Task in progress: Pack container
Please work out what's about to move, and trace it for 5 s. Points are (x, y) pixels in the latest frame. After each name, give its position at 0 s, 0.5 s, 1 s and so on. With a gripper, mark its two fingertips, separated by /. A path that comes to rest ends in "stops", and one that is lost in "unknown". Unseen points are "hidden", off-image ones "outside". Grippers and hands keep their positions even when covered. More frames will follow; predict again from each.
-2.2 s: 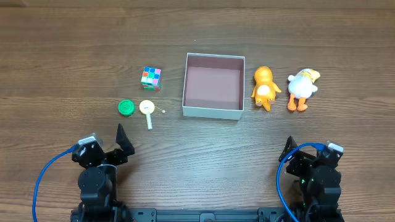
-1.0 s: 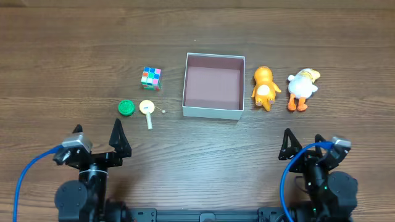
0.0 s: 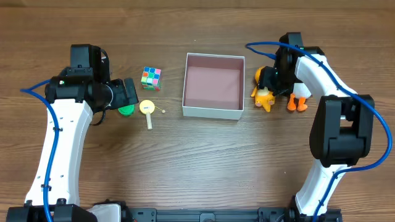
orange animal toy: (265, 88) (244, 72) (199, 80) (198, 86) stops
white plush duck: (302, 89) (302, 89) (302, 89) (302, 89) (284, 85) (253, 78) (228, 76) (227, 88) stops
multicolored puzzle cube: (151, 78) (151, 78) (151, 78) (151, 78) (151, 78) (151, 78) (151, 78) (151, 78) (151, 78) (158, 78) (175, 77)
robot's left gripper: (103, 104)/(134, 95) (103, 104)/(134, 95) (103, 104)/(134, 95) (103, 104)/(134, 95) (103, 104)/(134, 95) (103, 104)/(134, 95) (103, 104)/(134, 95) (103, 104)/(134, 95) (115, 87)/(145, 80) (135, 72)/(163, 77) (144, 78)/(159, 81)
robot's right gripper: (259, 87)/(274, 91) (242, 70)/(246, 71) (193, 81)/(208, 85) (222, 60)/(253, 67) (295, 76)/(319, 91) (291, 85)/(296, 88) (219, 84)/(225, 85) (216, 89)/(241, 89) (297, 72)/(329, 89) (296, 72)/(327, 90) (300, 72)/(330, 90)

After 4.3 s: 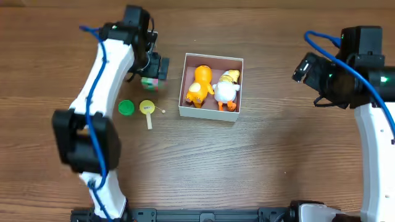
multicolored puzzle cube: (151, 78) (168, 78) (186, 77) (203, 76) (214, 103) (210, 102) stops
robot's left gripper: (134, 72)/(164, 75) (140, 77)/(163, 81) (142, 77)/(156, 79) (198, 72)/(214, 75) (201, 100)/(229, 104) (177, 72)/(212, 77) (97, 107)/(132, 101) (116, 116)/(145, 113) (111, 115)/(138, 114) (115, 110)/(132, 109) (119, 108)/(132, 107)
robot's right gripper: (297, 71)/(328, 89) (297, 72)/(328, 90) (300, 72)/(331, 90) (299, 76)/(331, 93) (299, 79)/(330, 96) stops

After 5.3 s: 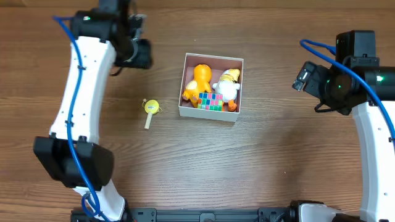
small yellow rattle drum: (151, 112) (151, 112) (151, 112) (151, 112) (151, 112) (159, 88) hidden (216, 87) stops
robot's left gripper: (136, 63)/(151, 63) (205, 74)/(221, 78) (164, 55)/(186, 60) (139, 109)/(155, 110) (144, 119)/(156, 120) (147, 118)/(149, 119) (212, 85)/(216, 86) (195, 77)/(210, 80) (58, 102)/(114, 104) stops
robot's right gripper: (298, 82)/(330, 98) (298, 84)/(330, 100) (298, 86)/(330, 103) (298, 86)/(330, 103) (298, 86)/(330, 103) (298, 86)/(330, 103) (298, 87)/(330, 104) (298, 89)/(330, 105) (311, 135)/(347, 138) (309, 168)/(345, 168) (295, 118)/(329, 116)

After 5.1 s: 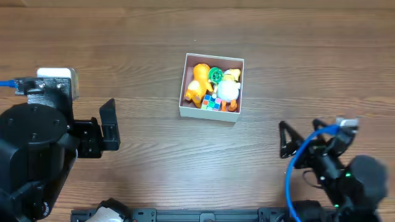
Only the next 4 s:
robot's left gripper: (57, 103)/(113, 103) (57, 103)/(113, 103) (57, 103)/(113, 103) (40, 103)/(96, 96) (61, 116)/(99, 102) (97, 128)/(131, 127) (101, 129)/(134, 129) stops
robot's right gripper: (282, 123)/(313, 121) (265, 140)/(292, 137) stops

